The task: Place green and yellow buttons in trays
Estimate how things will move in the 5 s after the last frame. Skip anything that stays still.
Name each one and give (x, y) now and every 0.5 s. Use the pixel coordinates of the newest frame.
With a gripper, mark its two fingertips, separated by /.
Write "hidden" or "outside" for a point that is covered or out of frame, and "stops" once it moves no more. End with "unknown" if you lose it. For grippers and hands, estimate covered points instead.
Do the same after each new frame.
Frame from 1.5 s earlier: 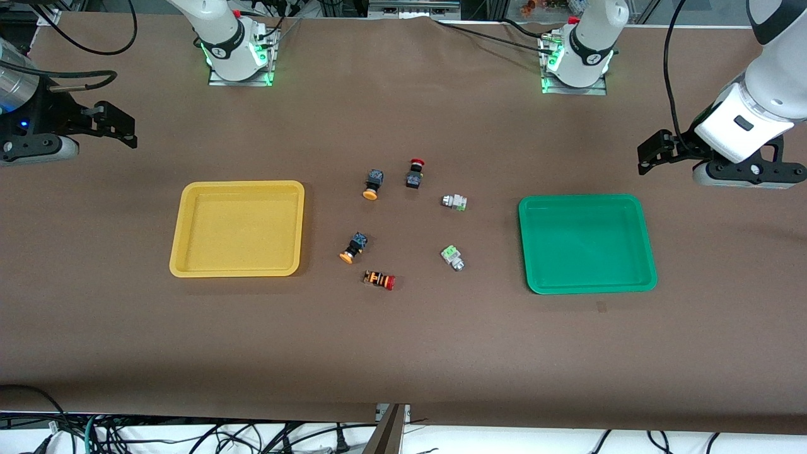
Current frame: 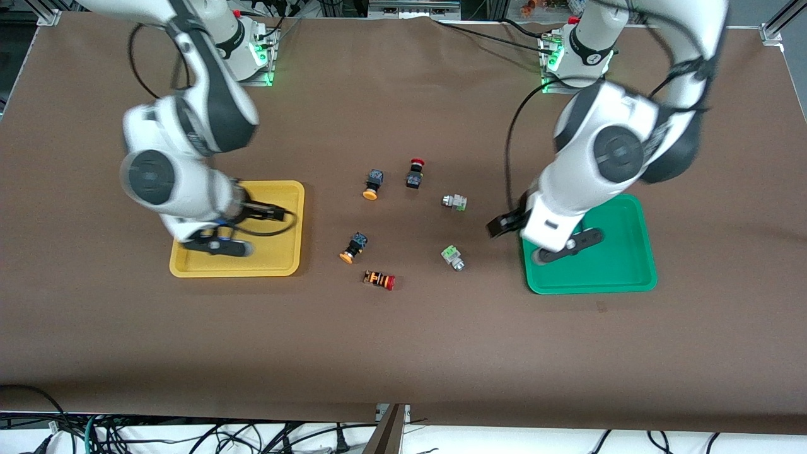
yellow push button: (373, 184) (373, 184) (373, 184) (373, 184) (360, 195) (255, 221) (219, 226) stops
green push button: (453, 257) hidden hidden hidden hidden hidden hidden (555, 256) stops
robot's left gripper: (494, 233)/(531, 219) (447, 272)/(475, 256) (436, 263)/(463, 249) (441, 260)/(453, 254) (480, 246)/(495, 245) (542, 248)/(557, 252) (514, 239)/(549, 246) (447, 200)/(481, 204) (435, 197)/(466, 204) (438, 198)/(466, 206) (464, 209)/(487, 216)
robot's right gripper: (240, 211)/(279, 217) (321, 210)/(350, 225) (356, 183)/(383, 195) (363, 171)/(385, 179) (360, 181)/(373, 186) (245, 213)/(259, 214) (208, 212)/(225, 214) (237, 220)/(268, 227) (326, 228)/(352, 245) (338, 234)/(363, 252) (348, 238)/(364, 250)

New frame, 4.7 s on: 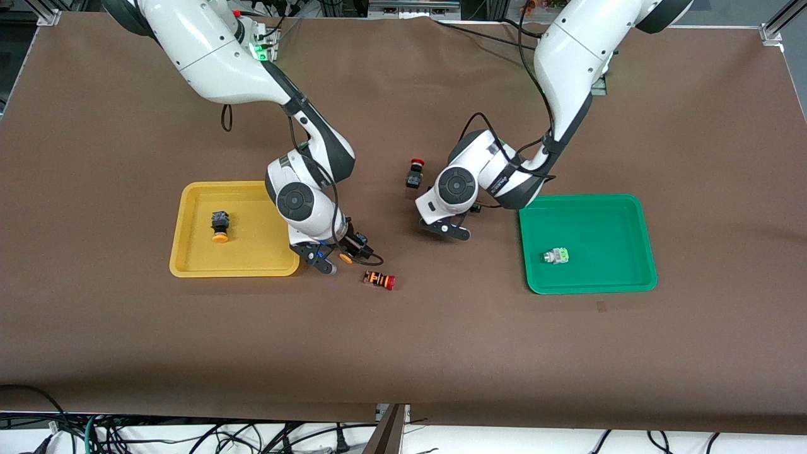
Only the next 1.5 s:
yellow push button: (354, 247) (342, 251) (274, 238) (266, 226)
robot's left gripper: (442, 200)/(463, 206) (509, 218)/(534, 227) (568, 228)/(591, 238) (586, 236)/(624, 251)
robot's right gripper: (341, 234)/(366, 251) (348, 245)/(360, 253) (269, 235)/(284, 238) (257, 214)/(273, 216)

